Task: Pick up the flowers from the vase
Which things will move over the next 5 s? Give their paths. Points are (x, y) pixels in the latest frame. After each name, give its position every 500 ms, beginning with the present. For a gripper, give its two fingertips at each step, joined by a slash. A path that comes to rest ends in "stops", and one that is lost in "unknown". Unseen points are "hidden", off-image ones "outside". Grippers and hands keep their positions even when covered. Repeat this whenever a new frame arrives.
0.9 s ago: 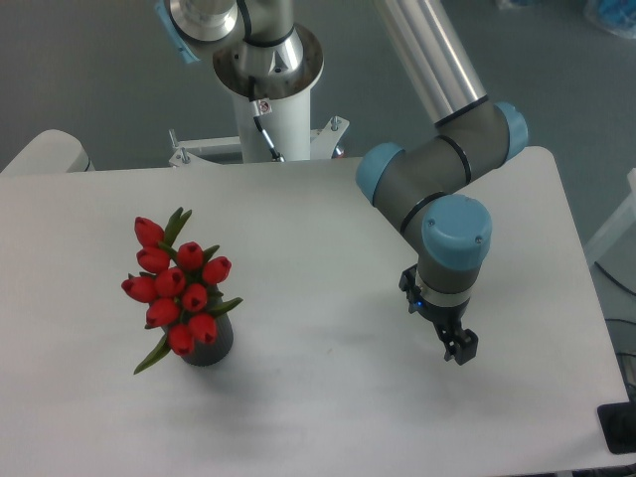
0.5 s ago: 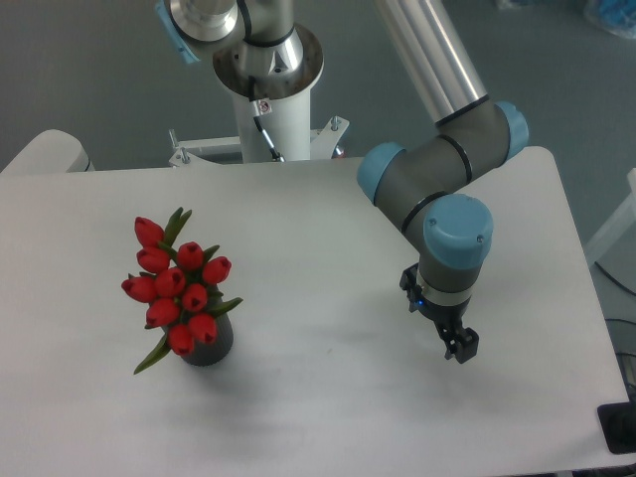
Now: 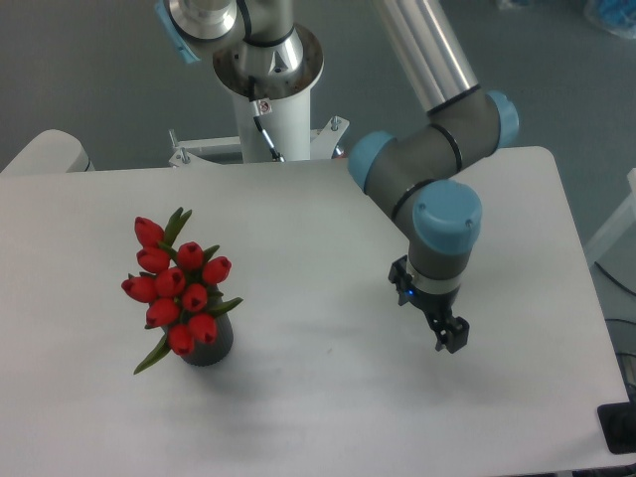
red tulip bouquet: (179, 289) (179, 289) (179, 289) (179, 289) (179, 289) (172, 289) (164, 288) (169, 282) (184, 271) (200, 260) (237, 242)
gripper: (440, 345)/(406, 304) (370, 319)/(337, 279) (282, 293)/(243, 251) (225, 288)/(186, 240) (211, 297)/(174, 248) (190, 308)/(156, 256) (173, 310)/(150, 272) (177, 291)/(177, 291) (179, 281)/(179, 281) (188, 262)/(187, 261) (212, 249)/(211, 248)

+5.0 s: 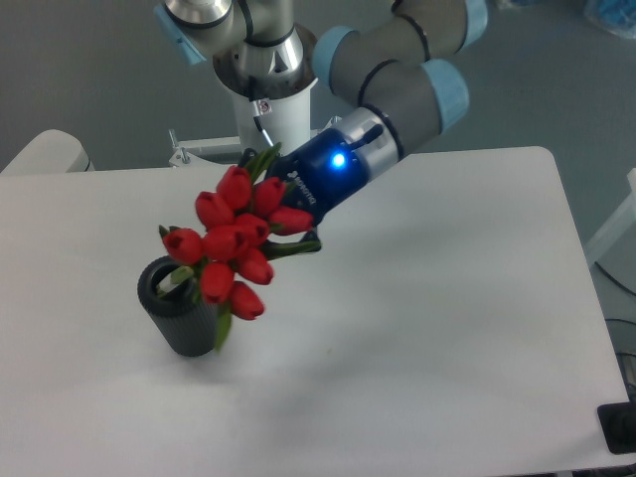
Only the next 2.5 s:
red tulip bouquet: (237, 242) (324, 266) (411, 317) (422, 353) (414, 370) (396, 372)
gripper: (212, 249)/(211, 248) (290, 270)/(289, 270) (383, 322)/(381, 321) (427, 352)/(427, 352) (401, 353)/(401, 353) (407, 338)/(407, 338)

